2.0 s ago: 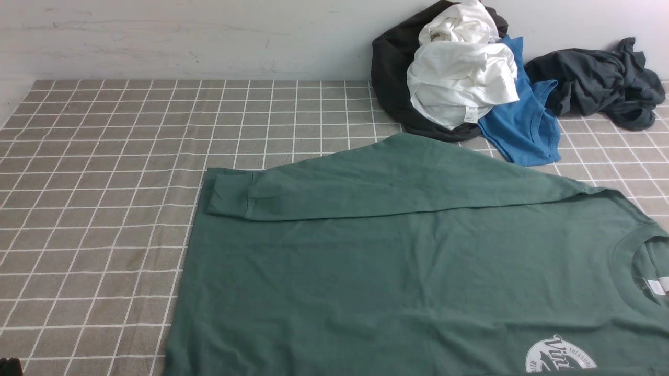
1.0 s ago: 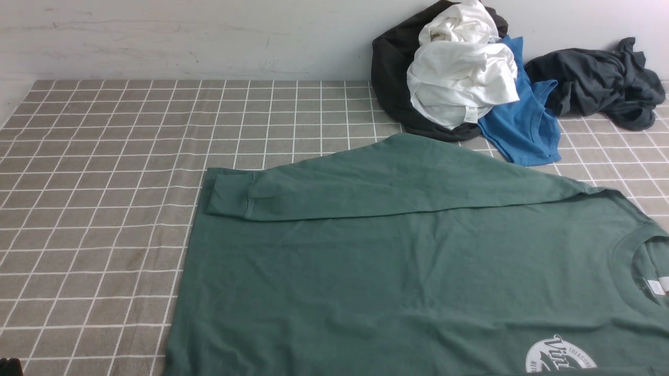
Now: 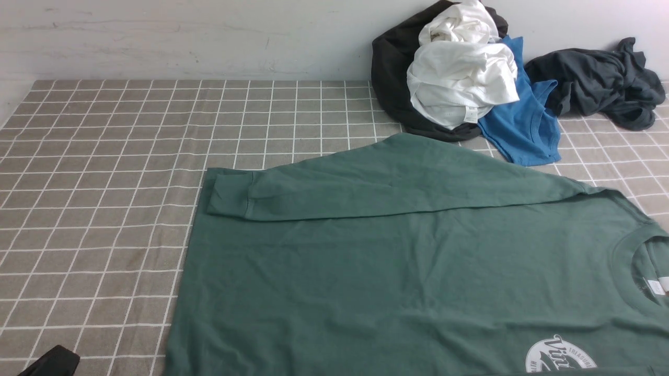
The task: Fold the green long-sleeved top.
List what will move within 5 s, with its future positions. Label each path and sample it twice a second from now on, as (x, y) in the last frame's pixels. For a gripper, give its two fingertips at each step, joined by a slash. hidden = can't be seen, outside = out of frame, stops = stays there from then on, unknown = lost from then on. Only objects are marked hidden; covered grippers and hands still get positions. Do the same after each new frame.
robot's left gripper: (66, 359)/(66, 359) (64, 349)/(64, 349) (21, 321)/(21, 321) outside outside outside (217, 360)/(218, 362) (229, 221)/(230, 222) (208, 205)/(233, 221) (205, 180)/(235, 189) (226, 199)/(243, 202)
robot's right gripper: outside outside outside outside outside outside outside (600, 365)/(600, 365) (602, 363)/(602, 363) (604, 339)/(604, 339) (604, 339)/(604, 339)

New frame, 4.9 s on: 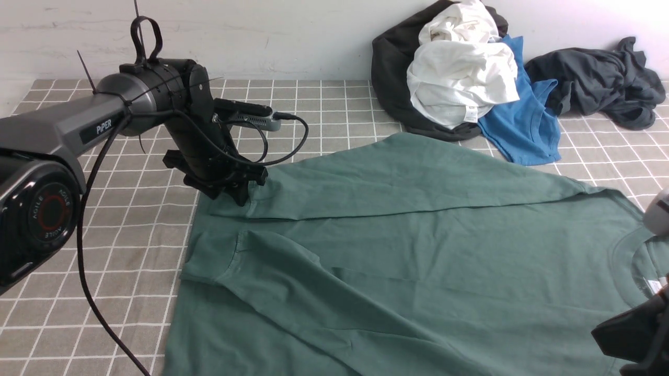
green long-sleeved top: (418, 276) (417, 279) (416, 283) (416, 285) stops
robot's left gripper: (224, 198)/(245, 202) (232, 180)/(234, 181) (198, 200)/(200, 200) (162, 334)/(177, 334) (173, 363)/outside outside outside outside outside outside outside
robot's right gripper: (604, 339)/(604, 339) (605, 336)/(605, 336) (624, 350)/(624, 350) outside outside outside outside outside outside outside outside

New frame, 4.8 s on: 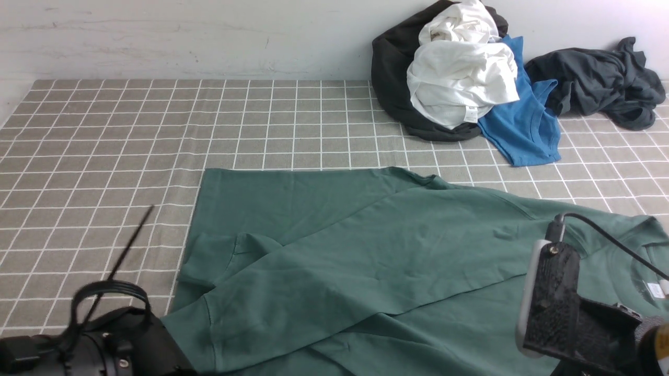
green long-sleeved top: (414, 287) (410, 290) (406, 293) (400, 285) (392, 273) (385, 261) (390, 238) (398, 231) stops
robot's left gripper: outside outside outside outside outside (140, 243)/(141, 244) (187, 147)/(188, 148) (200, 139)/(208, 148) (211, 187)/(224, 195) (220, 196)/(220, 196) (222, 180)/(222, 180)
robot's right gripper: outside outside/(604, 375) outside outside outside (551, 248)/(552, 247) (529, 177)/(530, 176) (516, 157)/(524, 149) (445, 190)/(463, 182) (410, 187)/(425, 182) (508, 112)/(527, 105)

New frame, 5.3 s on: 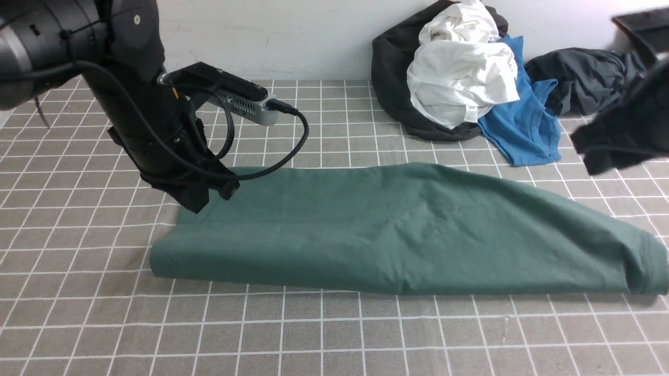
green long-sleeved top: (399, 232) (399, 232) (399, 232) (418, 230) (417, 230) (407, 233) (398, 235) stops
robot's left gripper: (198, 206)/(198, 206) (211, 229)/(211, 229) (211, 232)/(211, 232) (209, 232)/(209, 232) (153, 166)/(153, 166) (105, 133)/(105, 133) (100, 135)/(100, 135) (104, 136)/(104, 136) (104, 132)/(104, 132) (6, 275)/(6, 275) outside
robot's right gripper: (592, 170)/(616, 164) (638, 239)/outside (615, 265)/(662, 275) (641, 246)/(644, 246) outside (345, 152)/(347, 150) (324, 149)/(360, 128) (309, 267)/(341, 247) (323, 155)/(360, 130) (490, 125)/(513, 110) outside

